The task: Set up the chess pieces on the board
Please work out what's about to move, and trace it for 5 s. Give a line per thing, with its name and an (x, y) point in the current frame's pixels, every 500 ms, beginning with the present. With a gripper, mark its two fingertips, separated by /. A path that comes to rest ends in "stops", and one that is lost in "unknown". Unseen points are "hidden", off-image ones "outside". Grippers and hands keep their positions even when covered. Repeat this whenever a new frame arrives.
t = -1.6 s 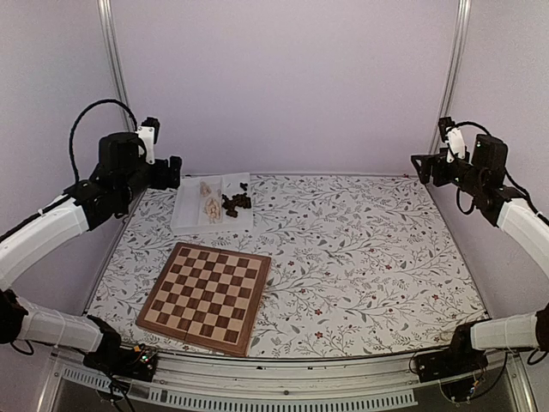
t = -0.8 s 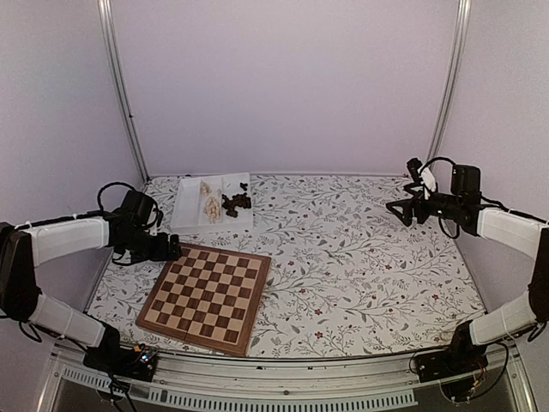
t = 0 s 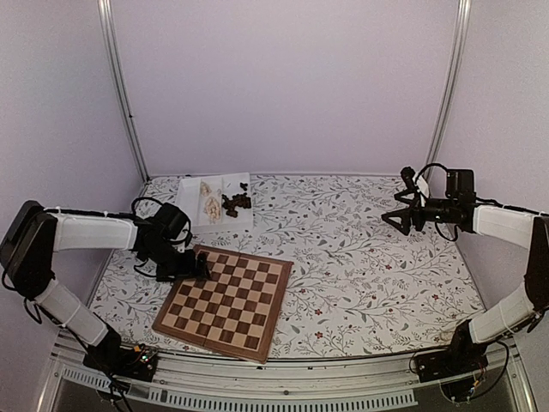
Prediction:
wooden chessboard: (226, 300) (249, 297) (269, 295) (293, 284) (323, 269) (347, 253) stops
white tray of chess pieces: (213, 203) (213, 203) (213, 203) (213, 203) (213, 203) (213, 203) (213, 203) (213, 203) (213, 203) (212, 205) (213, 225)
robot's left gripper: (180, 279)/(209, 277) (244, 248)/(274, 251) (220, 284)/(220, 284) (208, 321)/(208, 321) (264, 288)/(264, 288) (284, 242)/(284, 242) (242, 203)/(260, 206) (237, 208)/(258, 214) (239, 217)/(259, 225) (238, 225)/(253, 234) (244, 250)/(256, 259)
robot's right gripper: (384, 216)/(396, 197) (383, 219)/(395, 200) (382, 221)/(390, 204) (382, 222)/(389, 206) (381, 222)/(388, 208) (390, 217)/(401, 204) (393, 222)/(406, 211) (394, 223)/(408, 212) (394, 228)/(408, 218) (393, 227)/(406, 218) (392, 227)/(403, 220)

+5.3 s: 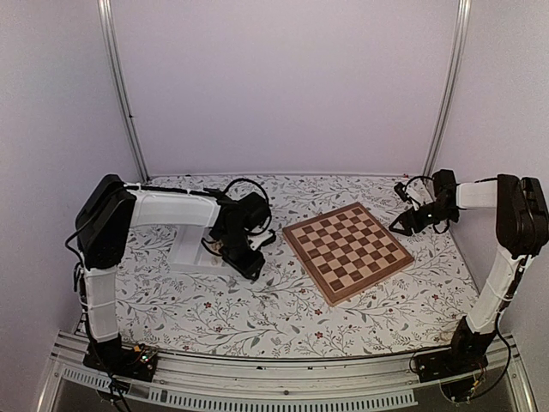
wooden chessboard: (347, 252) (347, 252) (340, 255) (334, 258) stops
white tray of chess pieces: (214, 239) (219, 251) (223, 258) stops
light wooden chess piece: hidden hidden (222, 234) (222, 234) (222, 234) (222, 234) (222, 234) (222, 235) (222, 235) (258, 232) (302, 232)
light wooden chess piece: hidden hidden (218, 235) (218, 235) (218, 235) (218, 235) (218, 235) (218, 235) (220, 233) (256, 228) (300, 229)
robot's left gripper: (244, 270)/(257, 279) (255, 297)/(270, 309) (255, 235)/(272, 247) (230, 219)/(243, 224) (216, 225)/(229, 230) (209, 224)/(218, 226) (212, 227)/(219, 228) (215, 229)/(221, 230) (217, 227)/(221, 228) (249, 212)/(253, 214) (295, 223)/(299, 225)
robot's right gripper: (392, 228)/(402, 221) (405, 231)/(415, 225) (397, 253)/(405, 245) (395, 265)/(404, 256) (390, 246)/(397, 236) (386, 243)/(394, 233) (386, 244)/(393, 235) (386, 245)/(393, 235) (386, 245)/(393, 236) (385, 245)/(392, 236) (376, 238)/(381, 229)

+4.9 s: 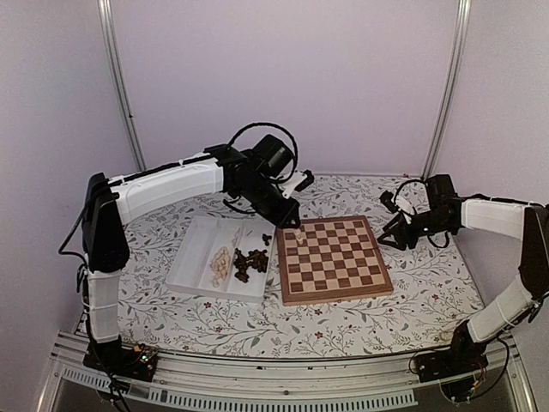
light wooden chess piece: (299, 236) (319, 208) (329, 199) (333, 197) (339, 196) (349, 195) (356, 245) hidden hidden hidden (356, 277)
light wooden chess piece: (298, 233) (314, 205) (323, 195) (327, 193) (320, 200) (307, 211) (290, 216) (282, 223) (280, 229) (282, 235) (307, 256)
robot's left gripper: (293, 223)/(297, 225) (303, 205)/(307, 206) (315, 186)/(318, 187) (318, 189)/(321, 190) (319, 191)/(322, 192) (306, 206)/(309, 208) (282, 205)/(286, 207) (274, 217)/(278, 219) (272, 224)/(276, 226) (273, 228)/(277, 230) (302, 247)/(305, 250)
robot's right gripper: (379, 240)/(385, 230) (359, 208)/(356, 207) (342, 206)/(336, 211) (342, 204)/(337, 208) (343, 203)/(341, 204) (347, 189)/(347, 188) (363, 252)/(363, 249) (365, 279)/(364, 276) (363, 278)/(363, 275) (362, 283)/(361, 272) (381, 247)/(385, 227)

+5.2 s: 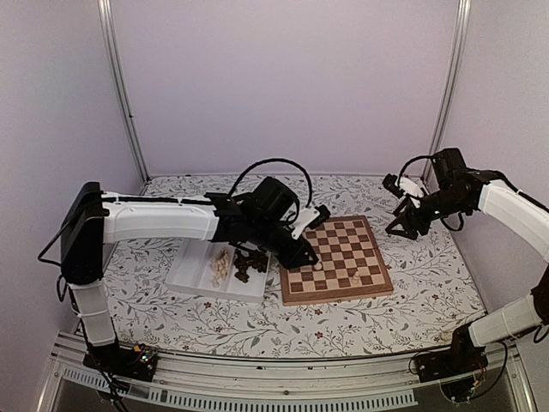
light wooden chess piece: (318, 265) (332, 278) stops
robot's left gripper: (313, 258)/(316, 261) (332, 273)/(335, 276) (328, 272)/(333, 278) (322, 269)/(334, 284) (312, 280)/(314, 284) (321, 286)/(322, 287) (326, 285)/(326, 286) (313, 282)/(316, 288) (231, 234)/(241, 239) (214, 235)/(227, 239) (223, 226)/(233, 228)
robot's right gripper: (388, 230)/(395, 214) (392, 221)/(402, 210) (391, 219)/(401, 208) (390, 220)/(400, 209) (390, 221)/(399, 210) (389, 223)/(398, 212) (389, 223)/(398, 212) (389, 225)/(398, 214) (388, 227)/(396, 216) stops

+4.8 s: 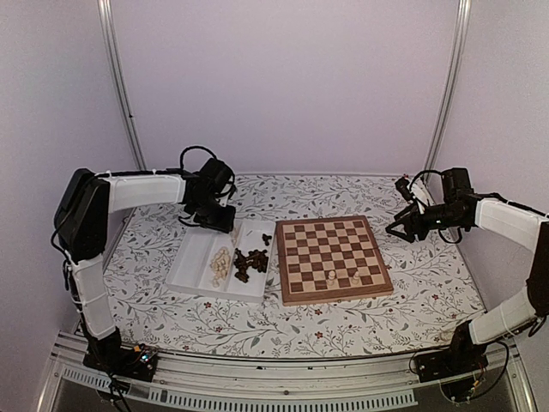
light wooden chess piece: (234, 236) hidden hidden hidden hidden (310, 222) (309, 224) (314, 223) (339, 236) (369, 263) (373, 269)
light wooden chess piece: (235, 233) hidden hidden hidden hidden (305, 227) (305, 228) (305, 230) (304, 233) (301, 238) (300, 242)
robot's left gripper: (219, 226)/(231, 229) (225, 231)/(235, 233) (226, 235)/(234, 236) (226, 239)/(230, 240) (242, 219)/(245, 220) (295, 232)/(298, 235) (302, 232)/(304, 235) (302, 234)/(305, 237) (299, 237)/(302, 239) (297, 242)/(300, 244) (297, 248)/(299, 250)
robot's right gripper: (387, 229)/(396, 218) (387, 230)/(395, 219) (387, 231)/(395, 220) (383, 233)/(391, 222) (369, 195)/(374, 184) (322, 212)/(322, 207) (314, 219)/(313, 216) (311, 221)/(311, 220) (349, 232)/(350, 230) (370, 260)/(371, 258) (373, 265)/(374, 263)

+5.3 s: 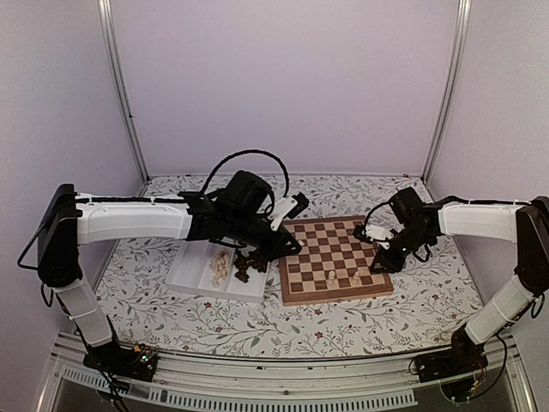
light wooden chess piece: (300, 243) (315, 248) (324, 256) hidden hidden (323, 241) (323, 232) (322, 232) (324, 234) stops
robot's left gripper: (297, 248)/(300, 250) (311, 251)/(313, 253) (319, 260)/(321, 262) (318, 264)/(319, 266) (318, 262)/(320, 264) (305, 238)/(310, 255) (316, 231)/(322, 248) (318, 231)/(323, 245) (323, 229)/(325, 235) (321, 228)/(324, 234) (322, 226)/(324, 230)
robot's right gripper: (372, 269)/(376, 261) (358, 233)/(359, 215) (330, 264)/(323, 243) (323, 267)/(320, 258) (322, 265)/(320, 260) (325, 247)/(324, 242) (321, 247)/(319, 243) stops

